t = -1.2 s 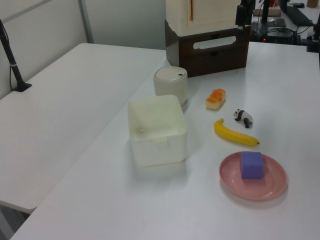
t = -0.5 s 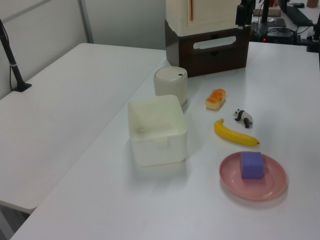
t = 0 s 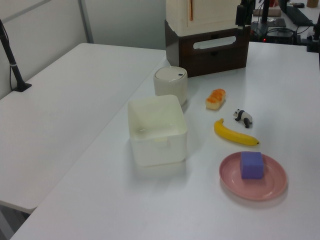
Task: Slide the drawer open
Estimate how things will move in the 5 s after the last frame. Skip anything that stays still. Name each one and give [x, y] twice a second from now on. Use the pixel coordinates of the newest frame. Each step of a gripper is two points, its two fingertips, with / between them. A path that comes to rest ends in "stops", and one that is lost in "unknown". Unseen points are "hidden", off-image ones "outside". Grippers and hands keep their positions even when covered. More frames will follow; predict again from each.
gripper: [247, 24]/[241, 34] [245, 32]/[240, 42] [245, 53]/[242, 63] [239, 51]/[240, 62] [225, 47]/[231, 59] [218, 43]/[223, 57] [217, 39]/[221, 50] [215, 40]/[218, 51] [215, 43]/[216, 47] stops

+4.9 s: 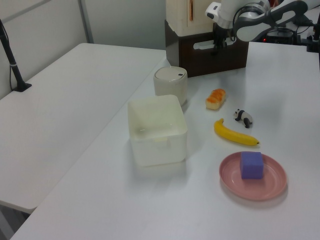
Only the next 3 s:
gripper: [215, 45]/[216, 48] [217, 47]/[218, 50] [220, 49]/[220, 52] [218, 49]/[220, 54] [215, 43]/[219, 55] [216, 46]/[215, 60] [230, 42]/[224, 54]

